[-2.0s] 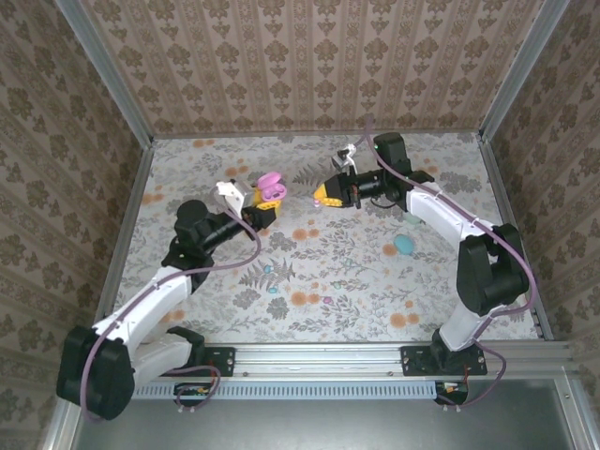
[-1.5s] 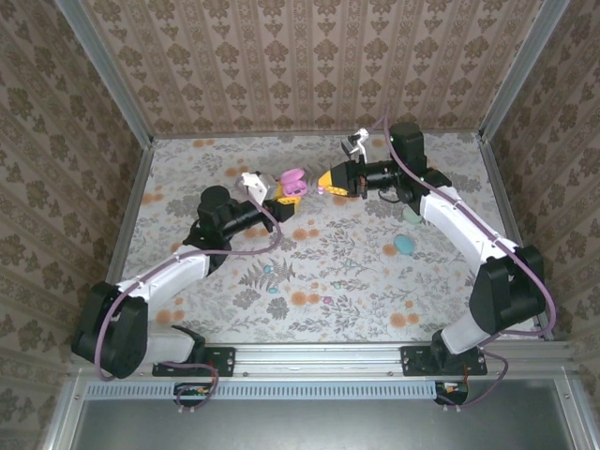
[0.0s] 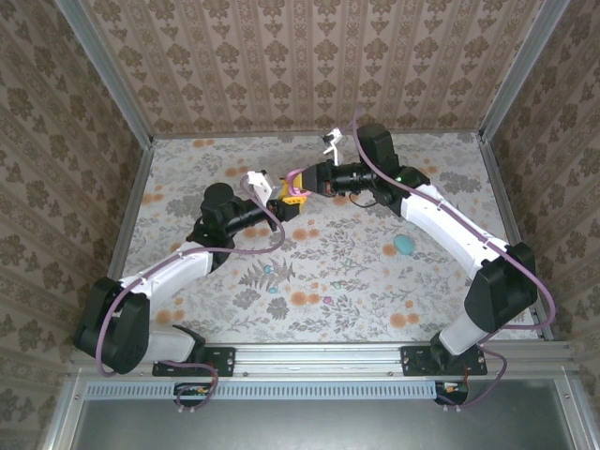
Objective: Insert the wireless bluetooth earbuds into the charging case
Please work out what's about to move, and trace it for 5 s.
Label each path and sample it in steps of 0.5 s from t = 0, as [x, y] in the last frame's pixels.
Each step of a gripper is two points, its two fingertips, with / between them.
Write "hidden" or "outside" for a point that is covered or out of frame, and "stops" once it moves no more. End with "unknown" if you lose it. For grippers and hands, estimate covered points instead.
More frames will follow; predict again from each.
pink charging case: [297, 182] [297, 181] [297, 180] [297, 181] [297, 180] [297, 179] [297, 176] [294, 175] [283, 180] [265, 183] [256, 188]
pink earbud: [299, 189] [297, 188] hidden hidden hidden hidden [293, 183] [290, 182] [280, 187] [263, 191] [252, 195]
robot's left gripper: [299, 187]/[305, 197] [298, 186]/[305, 195] [298, 185]/[304, 194] [299, 186]/[305, 195] [298, 185]/[305, 194] [298, 184]/[305, 193] [298, 181]/[304, 190] [294, 179]/[301, 188] [282, 185]/[290, 194] [267, 188]/[276, 197] [255, 191]/[263, 200]
robot's right gripper: [294, 184]/[296, 185] [293, 183]/[295, 184] [291, 182]/[294, 182] [291, 183]/[296, 183] [293, 182]/[299, 182] [294, 180]/[301, 180] [298, 180]/[305, 180] [340, 183]/[347, 183] [337, 249]/[345, 250] [329, 299]/[340, 302] [322, 299]/[333, 305]

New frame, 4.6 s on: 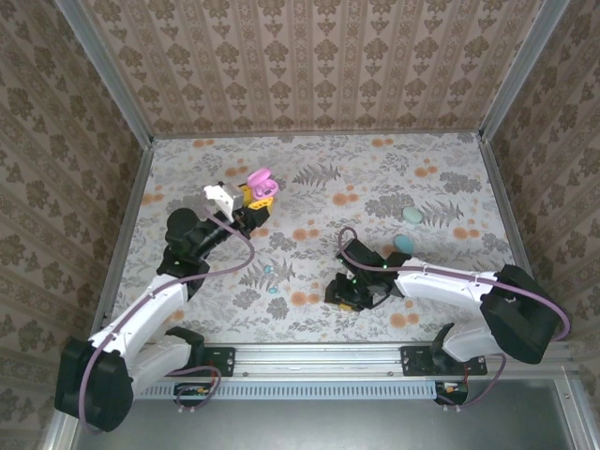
pink charging case: [262, 184] [254, 188] [253, 188] [250, 184] [244, 183] stops
pink earbud: [259, 191] [250, 196] [250, 195] [246, 192] [242, 190] stops
pink earbud: hidden hidden [315, 298] [305, 297] [306, 297] [307, 298] [307, 298] [307, 298] [307, 297] [307, 292] [306, 269]
robot's left gripper: [263, 188]/[271, 197] [255, 193]/[263, 202] [254, 192]/[263, 201] [252, 189]/[261, 198] [243, 187]/[253, 196] stops
robot's right gripper: [328, 301]/[339, 305] [322, 300]/[333, 305] [311, 291]/[321, 296] [304, 288]/[315, 290] [302, 290]/[313, 291] [301, 291]/[310, 292] stops

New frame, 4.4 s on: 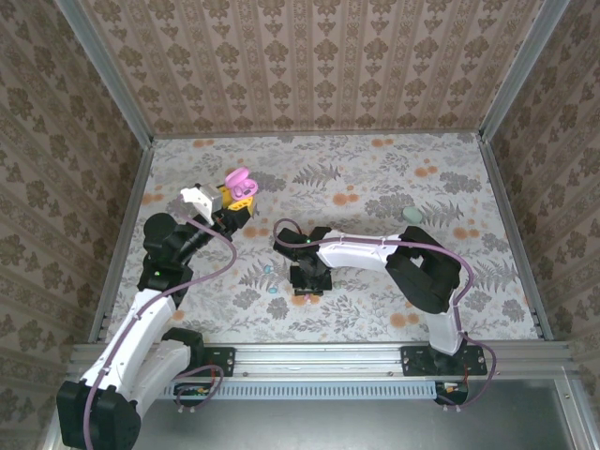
pink charging case: [241, 184] [243, 182] [245, 181] [258, 165] [274, 169] [283, 175] [287, 176] [290, 175] stops
pink earbud: [238, 191] [240, 190] [242, 189] [254, 173] [270, 175] [278, 182] [282, 183] [284, 182] stops
pink earbud: [307, 297] [307, 274] [306, 250] [318, 213] [321, 188] [318, 181] [313, 181] [308, 182] [304, 183] stops
robot's left gripper: [241, 188]/[250, 197] [241, 188]/[250, 197] [244, 188]/[253, 196] [258, 173]/[266, 180] [276, 173]/[282, 182] [282, 183]/[287, 194] [287, 180]/[292, 190] [290, 182]/[294, 192] stops
robot's right gripper: [303, 294]/[311, 294] [304, 294]/[310, 294] [300, 256]/[305, 257] [316, 203]/[318, 206] [321, 178]/[323, 181] [316, 172]/[317, 175] [313, 171]/[314, 174] [310, 173]/[312, 175] [303, 175]/[305, 176] [302, 173]/[304, 174] [300, 171]/[302, 173]

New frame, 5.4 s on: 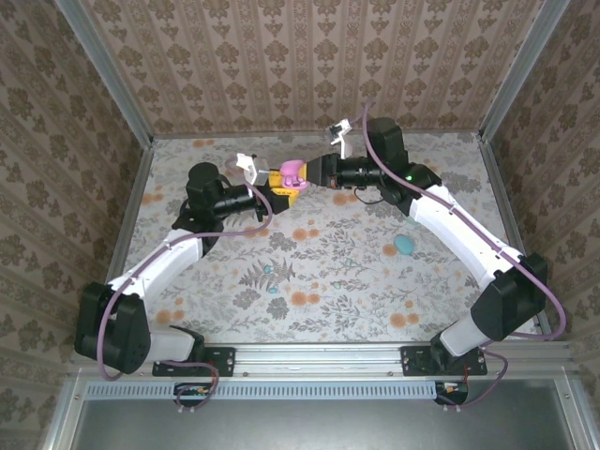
pink charging case: [293, 174] [294, 175] [295, 175] [296, 173] [297, 173] [304, 183] [308, 188] [307, 188] [307, 186] stops
pink earbud: [288, 181] [289, 182] [289, 181] [290, 180] [292, 180] [298, 188] [302, 193] hidden hidden hidden hidden
pink earbud: [302, 183] [301, 182] [300, 181] [301, 179] [302, 179] [309, 188] [313, 193] hidden hidden hidden hidden
robot's left gripper: [294, 181]/[298, 191] [295, 182]/[299, 192] [295, 180]/[299, 191] [296, 179]/[300, 190] [297, 180]/[301, 190] [303, 187]/[306, 198] [307, 193]/[310, 204] [306, 188]/[310, 199] [306, 186]/[310, 197] [307, 180]/[311, 191] [308, 181]/[312, 192]
robot's right gripper: [299, 173]/[302, 174] [300, 174]/[305, 174] [302, 173]/[309, 174] [304, 172]/[308, 173] [304, 172]/[310, 173] [328, 156]/[340, 161] [312, 156]/[325, 165] [309, 175]/[321, 184] [307, 177]/[315, 187] stops

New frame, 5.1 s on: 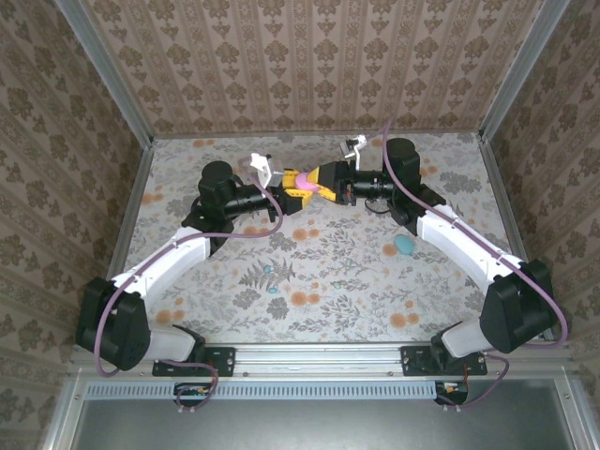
pink charging case: [307, 182] [308, 184] [314, 182] [315, 194] [316, 205] [317, 210] [317, 211] [318, 212] hidden hidden hidden
robot's left gripper: [308, 181]/[312, 193] [307, 181]/[312, 197] [299, 177]/[310, 200] [253, 163]/[275, 181] [242, 165]/[266, 182] [243, 167]/[267, 183] [244, 168]/[268, 185] [240, 166]/[269, 185] [245, 164]/[273, 179] [303, 193]/[321, 207] [320, 202]/[336, 217]
robot's right gripper: [308, 178]/[312, 186] [311, 180]/[313, 185] [318, 178]/[320, 183] [319, 195]/[324, 200] [315, 203]/[320, 208] [318, 206]/[324, 212] [315, 203]/[324, 212] [327, 208]/[342, 217] [405, 224]/[421, 236] [399, 231]/[418, 240] [389, 243]/[408, 249]

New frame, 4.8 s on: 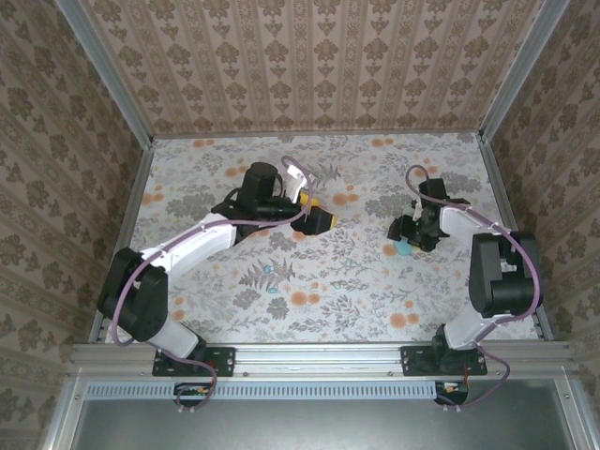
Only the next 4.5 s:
blue charging case: [404, 244] [402, 246] [402, 246] [403, 246] [394, 234] [380, 215] [355, 209] [346, 205] stops
robot's left gripper: [319, 205]/[336, 219] [319, 201]/[335, 216] [317, 200]/[334, 215] [316, 199]/[333, 214] [316, 199]/[333, 214] [299, 188]/[316, 194] [313, 185]/[324, 193] [333, 194]/[342, 201] [340, 199]/[348, 204] [344, 200]/[349, 204]
robot's right gripper: [392, 238]/[411, 245] [389, 248]/[409, 251] [393, 250]/[410, 251] [394, 250]/[410, 251] [395, 249]/[409, 250] [372, 227]/[384, 224] [349, 218]/[360, 208] [340, 214]/[350, 203] [339, 213]/[349, 202] [339, 209]/[349, 198]

